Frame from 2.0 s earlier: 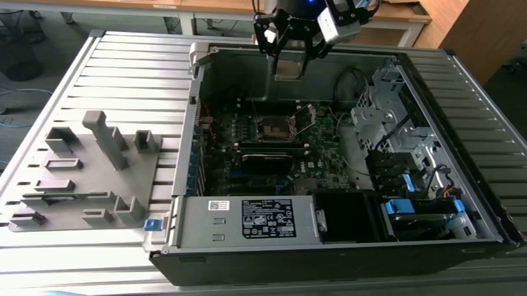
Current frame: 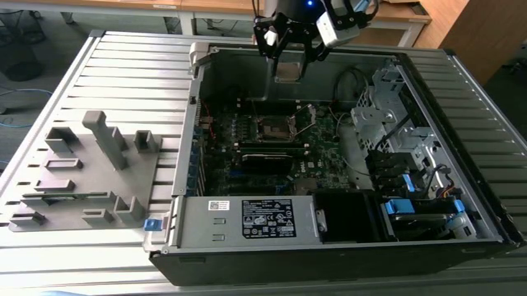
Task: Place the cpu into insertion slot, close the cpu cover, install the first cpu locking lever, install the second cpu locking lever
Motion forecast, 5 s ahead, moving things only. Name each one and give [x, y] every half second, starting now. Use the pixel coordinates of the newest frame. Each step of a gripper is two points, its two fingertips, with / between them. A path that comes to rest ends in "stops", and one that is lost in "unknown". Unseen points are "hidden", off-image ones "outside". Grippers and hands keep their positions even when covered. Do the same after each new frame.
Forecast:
square silver CPU: [287, 72] [287, 75] [287, 77] [287, 80] [287, 80] [287, 81] [286, 83] [284, 86] [283, 89] [281, 93] [280, 97]
gripper: [298, 74]/[275, 73] [298, 77]/[276, 76] [298, 80]/[275, 80] [298, 82]/[276, 82] [298, 83]/[275, 82] [298, 83]/[275, 82] [297, 85]/[275, 84] [295, 88]/[273, 87] [292, 91]/[271, 90] [292, 94]/[270, 94] [291, 98]/[270, 97]

